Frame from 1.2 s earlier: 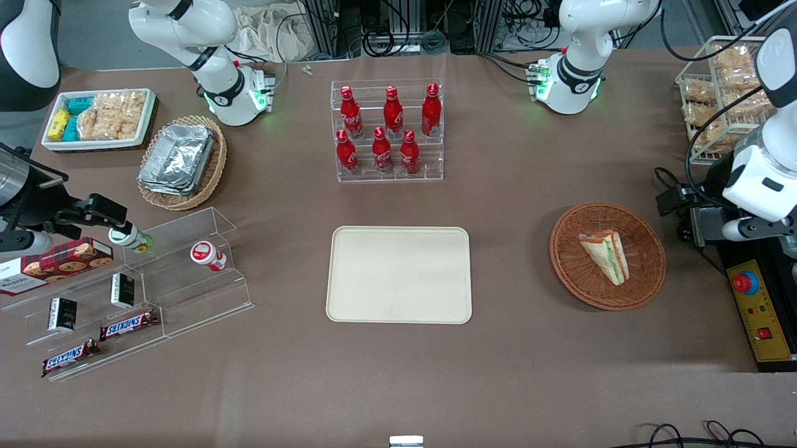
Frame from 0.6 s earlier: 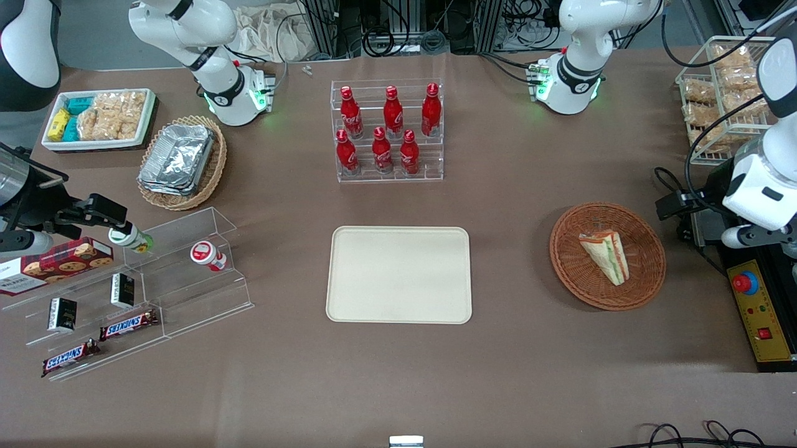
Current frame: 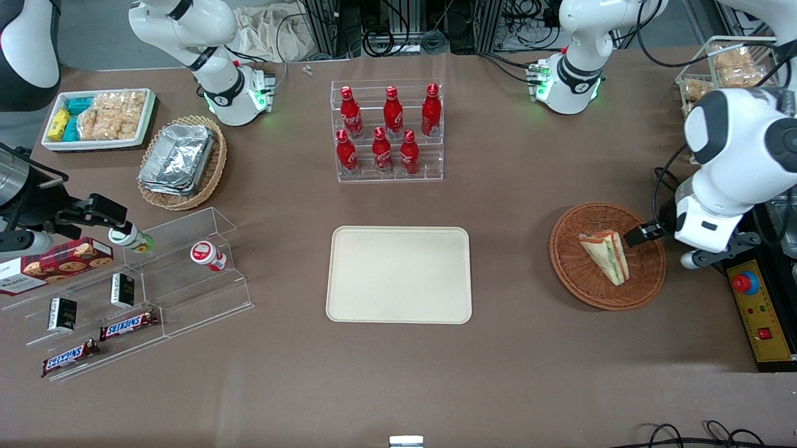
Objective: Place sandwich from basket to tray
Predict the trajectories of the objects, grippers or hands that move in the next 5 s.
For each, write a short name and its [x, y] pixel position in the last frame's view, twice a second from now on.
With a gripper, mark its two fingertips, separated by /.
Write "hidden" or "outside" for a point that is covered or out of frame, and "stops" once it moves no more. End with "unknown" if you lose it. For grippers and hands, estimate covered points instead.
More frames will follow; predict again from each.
triangular sandwich: [606, 255] [606, 255] [606, 255] [606, 255] [606, 255] [607, 256] [607, 252] [588, 238] [497, 241] [457, 265] [453, 272]
gripper: [629, 246]/[664, 232] [607, 253]/[637, 237] [602, 256]/[630, 240] [596, 259]/[623, 243] [599, 260]/[614, 251] [604, 257]/[608, 254] [609, 254]/[612, 252] [596, 232]/[600, 231] [491, 222]/[495, 222] [450, 252]/[454, 252] [447, 265]/[451, 265]

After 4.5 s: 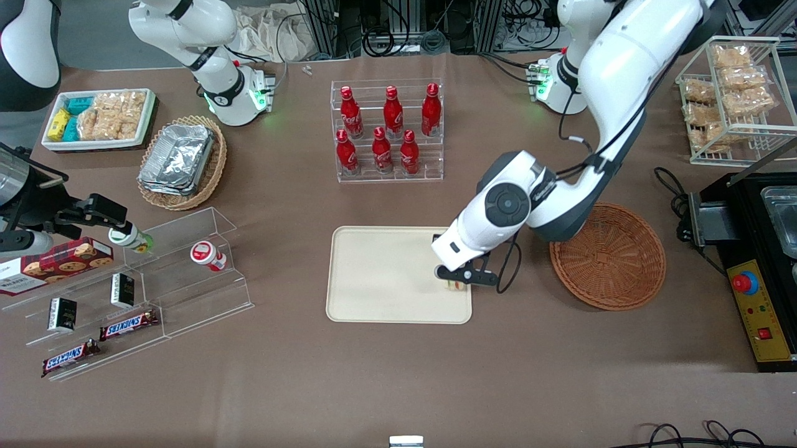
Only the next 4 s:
gripper: [450, 253]/[453, 254] [447, 265]/[451, 266] [447, 274]/[451, 274] [440, 277]/[463, 279] [482, 291]/[520, 291] [559, 271]/[602, 266] [593, 242]/[638, 233] [609, 230]/[654, 219] [657, 219]/[704, 212]

